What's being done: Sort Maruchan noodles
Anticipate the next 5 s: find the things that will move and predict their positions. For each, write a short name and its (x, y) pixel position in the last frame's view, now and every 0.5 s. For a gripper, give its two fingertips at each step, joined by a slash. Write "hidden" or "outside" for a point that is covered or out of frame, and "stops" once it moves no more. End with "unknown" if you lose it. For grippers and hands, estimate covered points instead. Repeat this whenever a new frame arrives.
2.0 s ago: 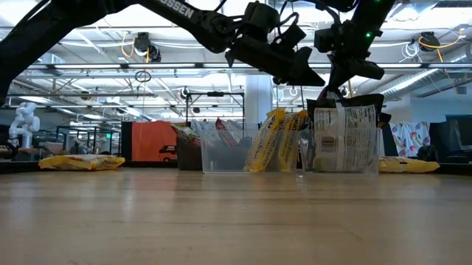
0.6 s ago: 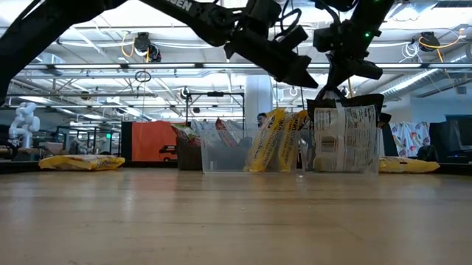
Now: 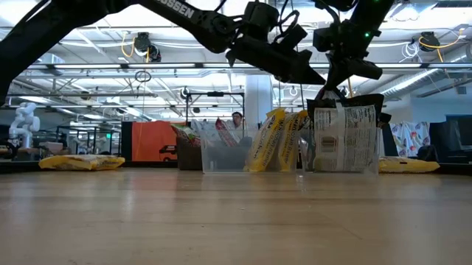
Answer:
black noodle packet: (336, 125) (336, 125) (337, 125) (338, 124) (341, 123) (344, 125) (346, 132) stops
robot's left gripper: (324, 81)/(325, 81) (320, 87)/(321, 87) (325, 94)/(326, 94) (323, 94)/(324, 94) (330, 93)/(330, 93) (340, 93)/(340, 93) (332, 105)/(332, 105) stops
robot's right gripper: (329, 89)/(329, 89) (328, 89)/(328, 89) (328, 89)/(328, 89) (328, 89)/(328, 89) (333, 72)/(333, 72) (338, 63)/(338, 63) (344, 70)/(344, 70) (370, 84)/(366, 84) (381, 116)/(375, 114) (376, 117)/(371, 115) (373, 122)/(373, 122)

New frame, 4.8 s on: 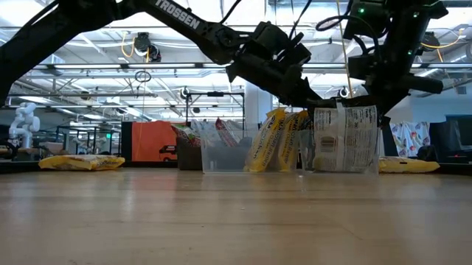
black noodle packet: (346, 134) (346, 134) (344, 134) (342, 131) (340, 125) (342, 121) (345, 117) (346, 116) (346, 129) stops
robot's left gripper: (329, 106)/(329, 106) (325, 110)/(325, 110) (317, 115)/(317, 115) (315, 114)/(315, 114) (312, 101)/(312, 101) (315, 96)/(315, 96) (322, 90)/(322, 90) (322, 90)/(322, 90) (323, 108)/(323, 108) (328, 98)/(329, 98) (331, 95)/(331, 95)
robot's right gripper: (373, 121)/(373, 121) (371, 119)/(371, 119) (363, 109)/(363, 109) (353, 93)/(353, 93) (352, 91)/(352, 91) (361, 94)/(361, 94) (356, 87)/(356, 87) (355, 77)/(355, 77) (359, 81)/(359, 81) (361, 86)/(361, 86) (362, 86)/(362, 86)

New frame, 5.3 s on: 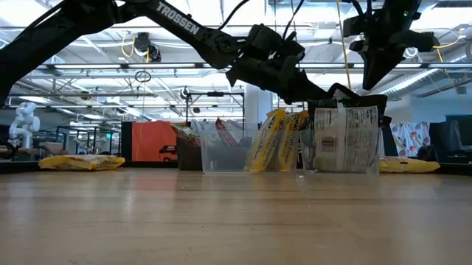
black noodle packet: (346, 125) (346, 125) (346, 125) (346, 125) (347, 123) (349, 115) (350, 112) (348, 111) (347, 111) (345, 115) (345, 126)
robot's left gripper: (330, 95)/(330, 95) (330, 95)/(330, 95) (330, 95)/(330, 95) (331, 94)/(331, 94) (331, 94)/(331, 94) (328, 90)/(328, 90) (326, 93)/(326, 93) (317, 93)/(317, 93) (317, 96)/(317, 96) (316, 99)/(316, 99) (315, 102)/(315, 102)
robot's right gripper: (367, 89)/(366, 89) (372, 107)/(366, 105) (372, 113)/(367, 109) (373, 115)/(368, 113) (369, 110)/(369, 110) (361, 90)/(361, 90) (357, 78)/(357, 78) (357, 77)/(357, 77) (358, 77)/(358, 77) (359, 79)/(359, 79) (357, 81)/(354, 80)

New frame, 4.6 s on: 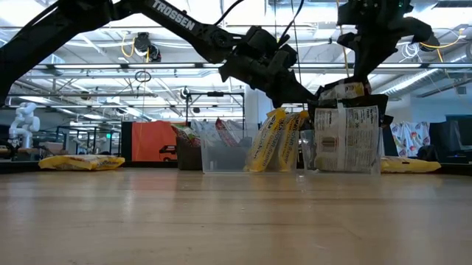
black noodle packet: (345, 116) (345, 128) (345, 135) stops
robot's left gripper: (316, 99)/(316, 99) (315, 102)/(315, 102) (315, 102)/(315, 101) (287, 68)/(287, 67) (223, 39)/(223, 38) (181, 14)/(181, 13) (162, 10)/(161, 9) (159, 11)/(159, 10) stops
robot's right gripper: (357, 81)/(357, 81) (357, 81)/(354, 80) (358, 81)/(353, 80) (358, 82)/(353, 81) (388, 90)/(383, 89) (394, 112)/(390, 111) (404, 124)/(401, 123) (412, 138)/(410, 138) (402, 148)/(398, 148) (411, 160)/(406, 157) (411, 170)/(407, 167)

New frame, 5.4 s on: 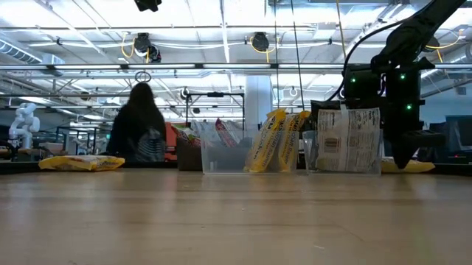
yellow noodle packet: (400, 165) (400, 161) (394, 151) (391, 140) (399, 132) (393, 121) (368, 107) (343, 92) (312, 64) (280, 36) (257, 44)
robot's right gripper: (405, 167)/(404, 166) (406, 157)/(406, 157) (390, 132)/(390, 132) (389, 112)/(389, 112) (391, 100)/(391, 100) (387, 89)/(387, 89) (375, 65)/(375, 65) (345, 59)/(345, 59) (316, 35)/(316, 35) outside (259, 7)/(259, 7)

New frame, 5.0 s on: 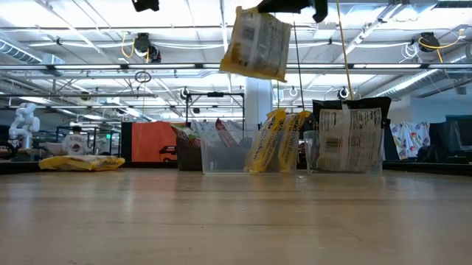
yellow noodle packet: (257, 44) (240, 76) (232, 97) (233, 112) (235, 125) (244, 134) (250, 139) (250, 140) (249, 142) (246, 146) (246, 146)
robot's left gripper: (157, 12)/(157, 10) (157, 12)/(157, 10) (157, 12)/(157, 10) (158, 13)/(157, 12) (158, 13)/(157, 12) (160, 13)/(160, 11) (160, 13)/(160, 11) (160, 13)/(160, 11) (160, 13)/(160, 11) (152, 18)/(152, 16) (144, 19)/(144, 18)
robot's right gripper: (259, 7)/(259, 7) (242, 39)/(242, 39) (235, 60)/(235, 60) (233, 77)/(233, 77) (243, 92)/(243, 92) (257, 106)/(257, 106) (266, 115)/(266, 115) (264, 117)/(263, 117) (262, 112)/(259, 111) (265, 77)/(263, 76) (281, 15)/(280, 13)

